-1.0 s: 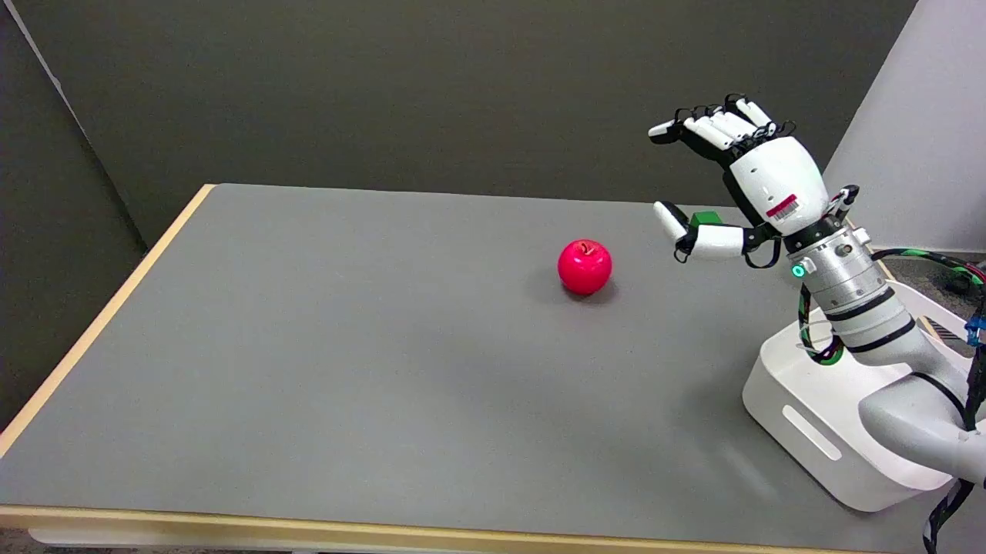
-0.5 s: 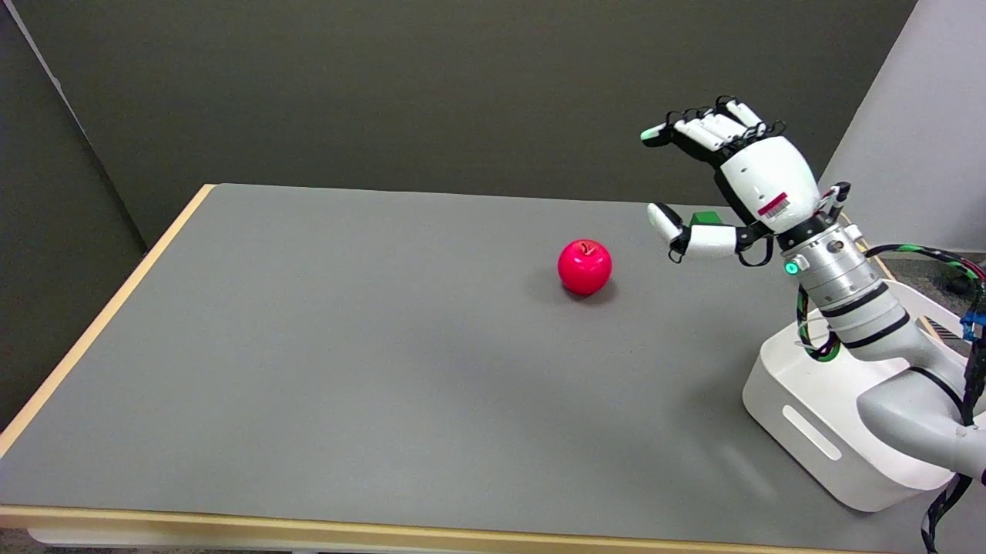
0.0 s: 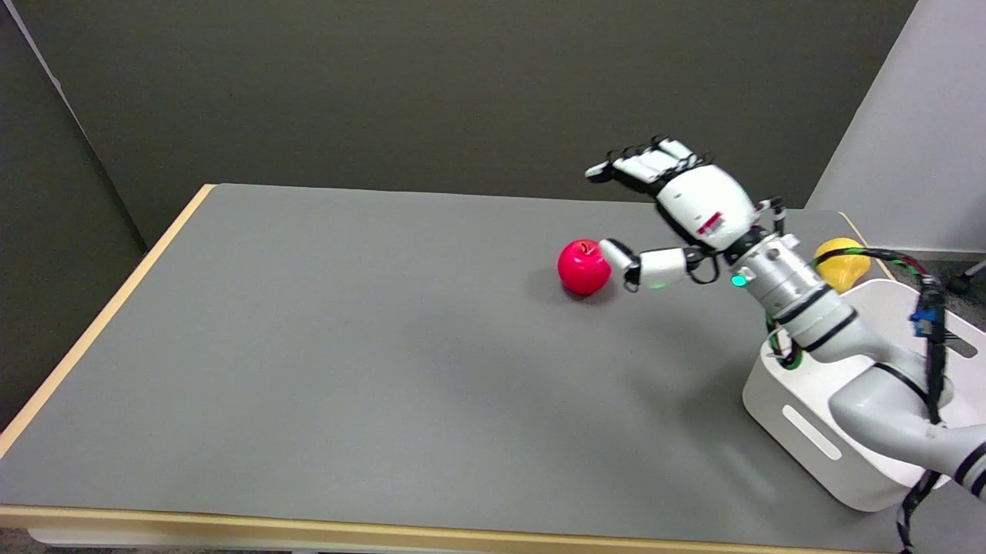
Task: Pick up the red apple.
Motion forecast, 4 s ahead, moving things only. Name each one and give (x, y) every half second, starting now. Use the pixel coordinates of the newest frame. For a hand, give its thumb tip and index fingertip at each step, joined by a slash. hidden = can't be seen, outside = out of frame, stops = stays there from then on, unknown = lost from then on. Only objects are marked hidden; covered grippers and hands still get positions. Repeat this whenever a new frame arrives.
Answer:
red apple: (584, 268) (584, 268) (584, 268) (584, 268) (584, 268) (584, 268) (585, 274) (589, 288) (596, 239)
robot hand: (601, 243)/(587, 174) (542, 262)/(533, 208) (547, 274)/(541, 226) (551, 281)/(546, 237) (552, 278)/(549, 236) (553, 282)/(552, 240) (559, 291)/(550, 251) (562, 319)/(570, 266) (568, 272)/(574, 216)

